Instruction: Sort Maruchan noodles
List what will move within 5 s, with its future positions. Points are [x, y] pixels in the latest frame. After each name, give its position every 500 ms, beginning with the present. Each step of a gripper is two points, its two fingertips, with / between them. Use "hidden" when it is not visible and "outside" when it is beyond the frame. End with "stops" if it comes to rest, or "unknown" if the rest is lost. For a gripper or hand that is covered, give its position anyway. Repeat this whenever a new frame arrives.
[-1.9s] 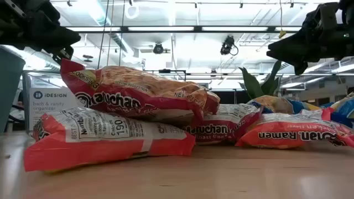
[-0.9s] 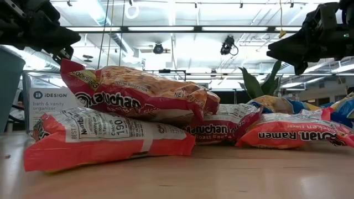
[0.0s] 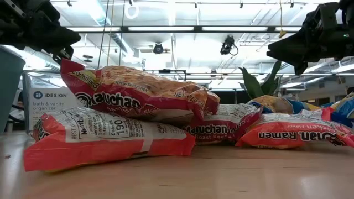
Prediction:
orange chicken ramen packet: [108, 139] [108, 139] [108, 139] [108, 139] [108, 139] [108, 139] [108, 139] [108, 139] [104, 140] [99, 140] [93, 140]
dark red beef ramen packet: [141, 94] [141, 94] [141, 94] [141, 94] [141, 94] [141, 94] [141, 94] [141, 94] [147, 97] [159, 101] [170, 105]
robot's left gripper: [80, 37]/[78, 35] [82, 15]/[80, 12] outside [101, 18]/[100, 16] [122, 30]/[121, 27] [153, 41]/[153, 32] [167, 67]/[170, 51] [162, 95]/[168, 80] [154, 100]/[157, 93] [153, 109]/[155, 103] [153, 107]/[154, 104]
robot's right gripper: [268, 48]/[266, 53] [268, 48]/[266, 53] [268, 35]/[267, 40] [269, 30]/[268, 35] [265, 28]/[264, 33] [256, 32]/[255, 35] [254, 34]/[254, 37] stops

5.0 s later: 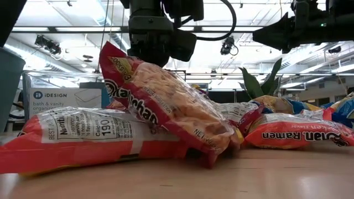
dark red beef ramen packet: [170, 105] [175, 107] [182, 111] [189, 114] stops
dark red beef ramen packet: [167, 99] [167, 94] [170, 83] [176, 66] [172, 72] [169, 89] hidden hidden hidden hidden hidden
orange chicken ramen packet: [299, 131] [301, 131] [306, 131] [310, 132] stops
robot's left gripper: [153, 107]/[154, 104] [156, 92]/[157, 90] [156, 84]/[156, 81] [171, 58]/[172, 56] [172, 67]/[171, 66] [175, 83]/[172, 84] [170, 95]/[166, 95] [183, 89]/[172, 93] [201, 78]/[196, 77] [211, 83]/[211, 79] [220, 88]/[222, 82]

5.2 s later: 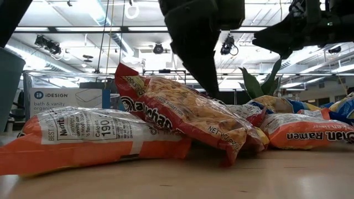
dark red beef ramen packet: [189, 114] [190, 114] [191, 113] [198, 114] stops
dark red beef ramen packet: [223, 124] [223, 111] [222, 97] [196, 67] [161, 85] hidden hidden hidden hidden hidden hidden
robot's left gripper: [215, 95]/[217, 94] [211, 110]/[211, 112] [213, 86]/[213, 86] [190, 53]/[190, 53] [162, 79]/[162, 79] [165, 91]/[164, 91] [161, 92]/[154, 92] [156, 103]/[149, 103] [164, 110]/[158, 111] [157, 94]/[150, 97] [179, 93]/[178, 91]

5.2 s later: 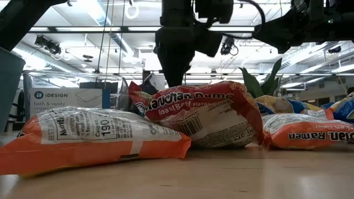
dark red beef ramen packet: hidden hidden hidden hidden hidden [161, 89] [167, 87] [173, 99] hidden hidden hidden
robot's left gripper: [176, 99]/[176, 98] [174, 96]/[175, 97] [172, 110]/[172, 114] [166, 112]/[164, 117] [159, 118]/[158, 118] [163, 73]/[163, 73] [170, 77]/[170, 77] [171, 94]/[170, 94] [178, 81]/[169, 84] [184, 92]/[176, 93] [188, 82]/[181, 83]

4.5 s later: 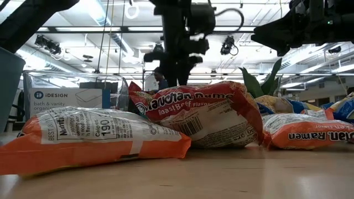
robot's left gripper: [184, 92]/[176, 93] [188, 82]/[181, 83] [191, 71]/[182, 65] [209, 46]/[207, 35] [206, 86]/[198, 102] [192, 108]/[187, 118] [190, 100]/[189, 102] [136, 92]/[120, 91] [75, 123]/[43, 126] [78, 118]/[73, 118] [30, 93]/[13, 92]
robot's right gripper: [254, 32]/[251, 38] [254, 32]/[251, 38] [254, 32]/[251, 38] [256, 30]/[252, 37] [256, 24]/[252, 30] [255, 26]/[252, 31] [256, 30]/[252, 36] [256, 30]/[252, 36] [257, 26]/[252, 33] stops

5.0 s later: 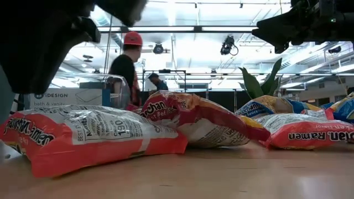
orange chicken ramen packet: [91, 139] [91, 139] [91, 139] [92, 132] [99, 109] [121, 48] [108, 61] [94, 74] [84, 95] [82, 121] [82, 121]
dark red beef ramen packet: [200, 120] [200, 120] [200, 120] [201, 121] [206, 120] [219, 112] [216, 117] [213, 122] [212, 125] stops
robot's left gripper: [30, 93]/[13, 92] [39, 109]/[1, 116] [25, 119]/outside [21, 137]/outside [26, 100]/[25, 100] [70, 12]/[69, 11] [112, 12]/[112, 11] [58, 54]/[58, 54] [71, 82]/[72, 82] [103, 59]/[108, 53] [165, 23]/[170, 18]

